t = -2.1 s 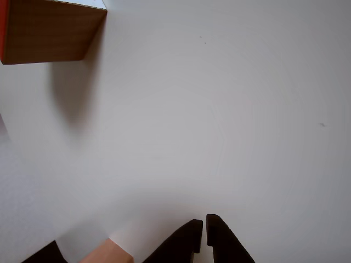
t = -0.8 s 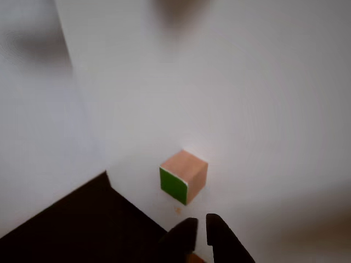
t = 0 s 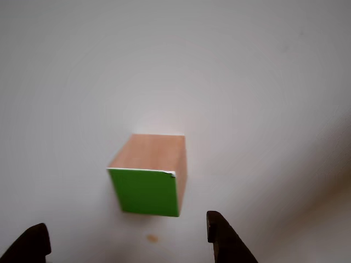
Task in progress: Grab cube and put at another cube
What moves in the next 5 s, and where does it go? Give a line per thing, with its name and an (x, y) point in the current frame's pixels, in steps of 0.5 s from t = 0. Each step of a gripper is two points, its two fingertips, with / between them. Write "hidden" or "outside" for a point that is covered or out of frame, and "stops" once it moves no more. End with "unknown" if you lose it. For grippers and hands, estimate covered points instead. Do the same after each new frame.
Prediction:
wooden cube with green top: (151, 174) (140, 200) (145, 221) (138, 245) (149, 234) stops
black gripper: (42, 224)/(211, 211) (29, 228)/(211, 211) (33, 227)/(212, 211) (63, 220)/(211, 211) (84, 220)/(212, 211) stops

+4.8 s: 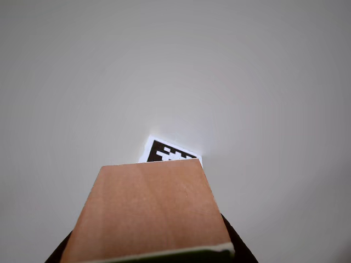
wooden cube with green top: (149, 233) (149, 233) (149, 233) (137, 218) (126, 202) (116, 190) hidden hidden hidden hidden hidden
black gripper: (84, 219)/(212, 209) (84, 220)/(212, 210) (84, 220)/(212, 211) (72, 220)/(212, 210) (60, 221)/(212, 210) (49, 221)/(212, 210) (43, 223)/(211, 211) (52, 223)/(211, 212) (164, 220)/(210, 215) (199, 220)/(210, 214) (199, 219)/(210, 214)

